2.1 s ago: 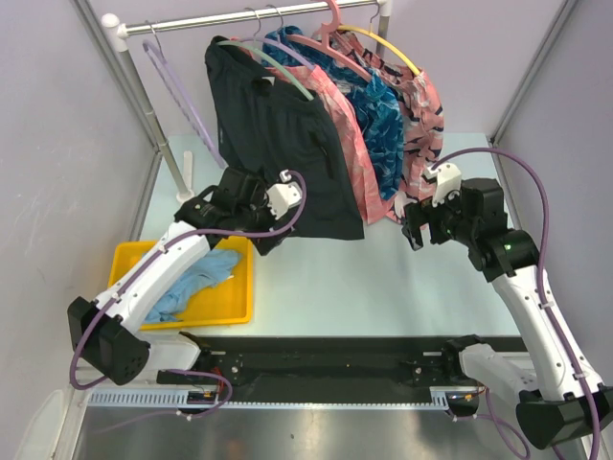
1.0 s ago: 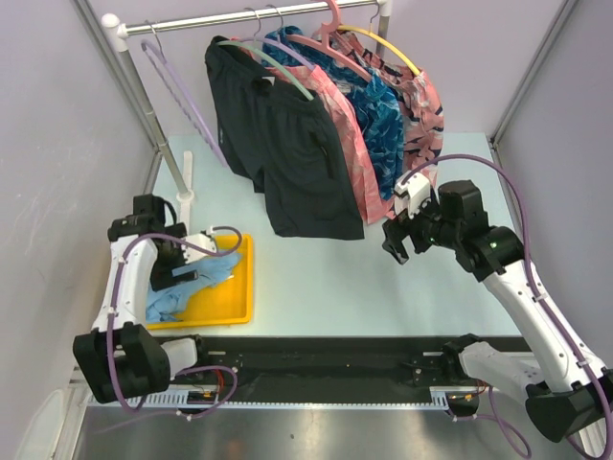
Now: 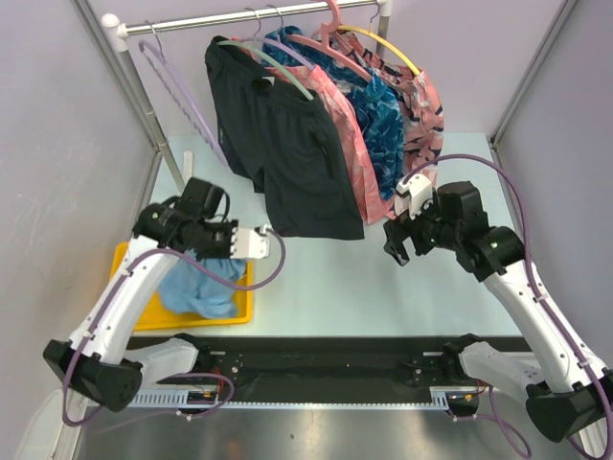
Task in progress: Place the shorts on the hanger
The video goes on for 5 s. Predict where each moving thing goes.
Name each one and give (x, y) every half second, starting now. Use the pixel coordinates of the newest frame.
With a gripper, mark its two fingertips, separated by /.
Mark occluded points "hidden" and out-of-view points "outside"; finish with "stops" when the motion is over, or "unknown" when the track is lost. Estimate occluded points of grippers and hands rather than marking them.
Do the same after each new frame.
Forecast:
light blue shorts: (201, 283) (282, 266) (334, 272) (304, 289) (303, 290) (312, 288) (371, 282) (352, 298) stops
robot's left gripper: (223, 248)/(223, 248) (317, 178)/(317, 178) (327, 241)/(327, 241) (275, 285)/(263, 309) (340, 237)/(336, 268) (356, 252)/(356, 252) (332, 248)/(331, 250) (283, 273)/(276, 297) (287, 265)/(290, 290) (272, 256)/(280, 281) (269, 266)/(275, 291)
robot's right gripper: (386, 247)/(413, 225) (397, 228)/(429, 213) (410, 223)/(446, 209) (406, 242)/(436, 222) (410, 238)/(442, 224) (420, 230)/(452, 222) (424, 229)/(455, 224) (412, 242)/(437, 233) (373, 276)/(385, 256) (348, 313)/(346, 291) (345, 297)/(345, 297)

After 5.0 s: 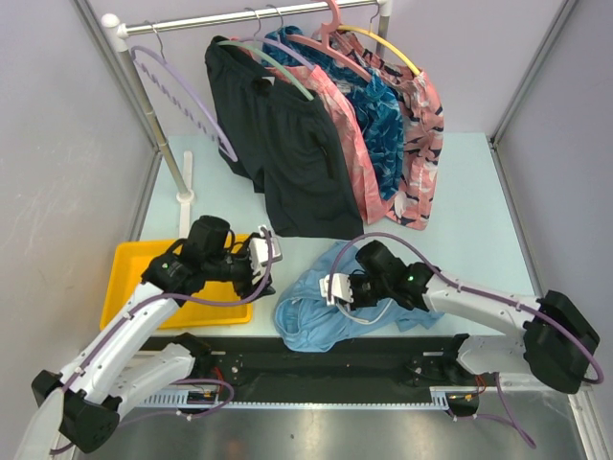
light blue shorts: (351, 299) (351, 299) (352, 299) (357, 298) (365, 292) (368, 287) (369, 283) (365, 249) (344, 269) (338, 280) (337, 283)
robot's left gripper: (269, 266)/(275, 291) (273, 286)/(274, 314) (273, 285)/(275, 313) (270, 291)/(270, 319) (296, 288)/(294, 317) (332, 283)/(328, 313) (309, 296)/(308, 306) (294, 229)/(294, 229) (273, 249)/(273, 249) (275, 270)/(271, 299) (224, 134)/(247, 170)
robot's right gripper: (345, 297)/(345, 297) (347, 280)/(348, 265) (352, 314)/(349, 293) (351, 280)/(351, 280) (364, 233)/(364, 233) (369, 223)/(369, 223) (378, 213)/(378, 213) (406, 181)/(406, 180) (411, 210)/(411, 210) (388, 266)/(389, 266) (386, 261)/(386, 261)

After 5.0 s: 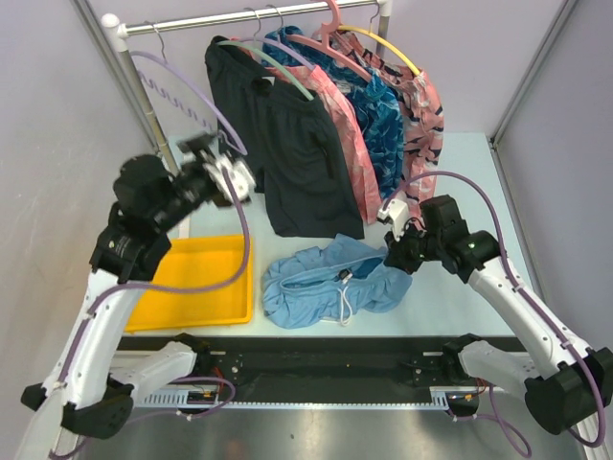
lavender hanger with wavy bar: (187, 100) (185, 99) (186, 99) (186, 99) (184, 90) (194, 110) (215, 158) (261, 197) (295, 249) (313, 269) (321, 284)
robot's left gripper: (223, 134)/(247, 170) (188, 97)/(222, 97) (186, 98)/(206, 80) (196, 90)/(205, 76) (200, 76)/(202, 73) (210, 79)/(210, 78) (239, 158)/(240, 157) (271, 226)/(272, 226) (285, 284)/(285, 285) (291, 305)/(291, 305) (298, 304)/(297, 309)
robot's right gripper: (386, 261)/(386, 261) (386, 258)/(386, 258) (386, 258)/(386, 258) (387, 257)/(387, 257) (386, 258)/(386, 258) (386, 258)/(386, 258) (385, 259)/(385, 258) (385, 273)/(401, 248) (375, 261)/(390, 224) (341, 291)/(336, 258) (333, 283)/(332, 282)

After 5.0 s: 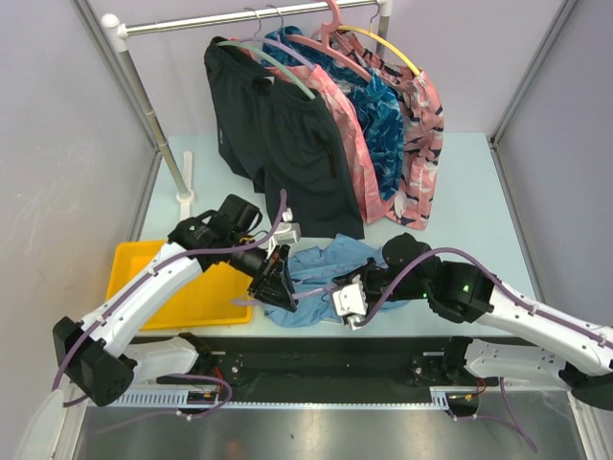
lavender hanger with wavy bar: (320, 285) (344, 281) (351, 279) stops
robot's left gripper: (298, 304)/(297, 309) (279, 251)/(281, 277) (290, 282)/(285, 303) (305, 285)/(297, 305) (303, 295)/(301, 298) (300, 300)/(300, 300) (304, 302)/(304, 302) (311, 302)/(311, 302) (312, 285)/(307, 299) (309, 268)/(310, 286) (286, 289)/(281, 309)
robot's right gripper: (333, 283)/(332, 282) (381, 277)/(381, 275) (397, 286)/(397, 284) (395, 277)/(396, 275) (396, 272)/(396, 269) (385, 274)/(384, 271) (373, 274)/(372, 272) (360, 276)/(359, 274) (353, 272)/(352, 270) stops

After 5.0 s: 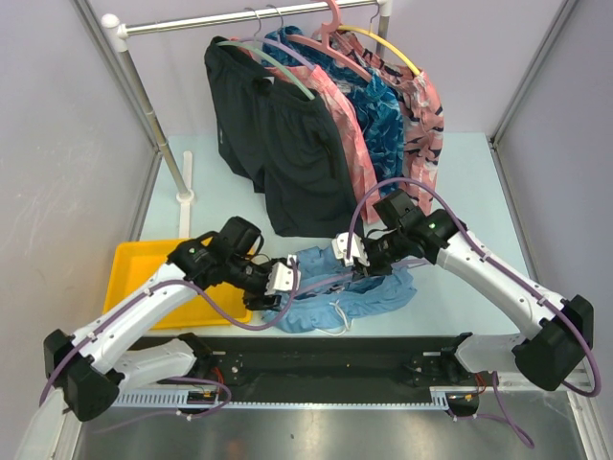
lavender hanger with wavy bar: (352, 277) (352, 277) (352, 277) (352, 275) (353, 272) (354, 273) (341, 261) (339, 245) (338, 241) (336, 236) (337, 241)
robot's left gripper: (286, 289)/(281, 309) (288, 287)/(285, 302) (287, 296)/(287, 296) (304, 273)/(300, 290) (293, 273)/(294, 300) (306, 282)/(306, 283) (302, 279)/(303, 282) (303, 267)/(304, 270) (300, 265)/(301, 267) (292, 261)/(294, 263) (288, 269)/(289, 272)
robot's right gripper: (352, 276)/(351, 274) (352, 277)/(351, 275) (352, 277)/(351, 275) (347, 274)/(347, 272) (347, 270)/(347, 268) (349, 273)/(348, 265) (383, 245)/(403, 224) (386, 267)/(406, 253) (373, 278)/(390, 264) (395, 264)/(401, 260) (413, 255)/(420, 254)

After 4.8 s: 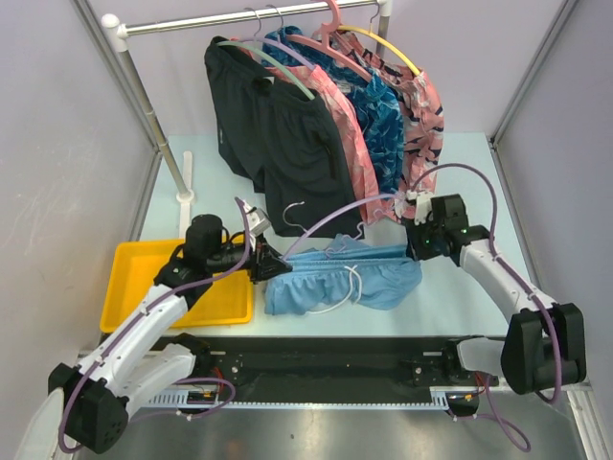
light blue shorts: (343, 276) (343, 277) (345, 275) (348, 271) (347, 268) (345, 267) (345, 264) (345, 262) (344, 265) stops
lavender hanger with wavy bar: (336, 236) (339, 252) (345, 253) (349, 250) (352, 240) (351, 226) (352, 216) (356, 207) (353, 223) (344, 238) (336, 241)
robot's left gripper: (289, 264)/(291, 266) (283, 271)/(283, 275) (288, 265)/(289, 269) (298, 258)/(298, 262) (293, 252)/(294, 256) (294, 246)/(295, 250) (298, 239)/(300, 242) (302, 225)/(304, 228) (298, 243)/(298, 247) (288, 246)/(289, 250) (288, 245)/(288, 249)
robot's right gripper: (410, 253)/(417, 250) (418, 252)/(418, 252) (428, 240)/(428, 240) (438, 237)/(438, 237) (432, 235)/(432, 235) (425, 234)/(425, 234) (421, 235)/(421, 235) (409, 239)/(409, 239) (415, 236)/(415, 236) (420, 238)/(420, 238) (424, 233)/(424, 233)

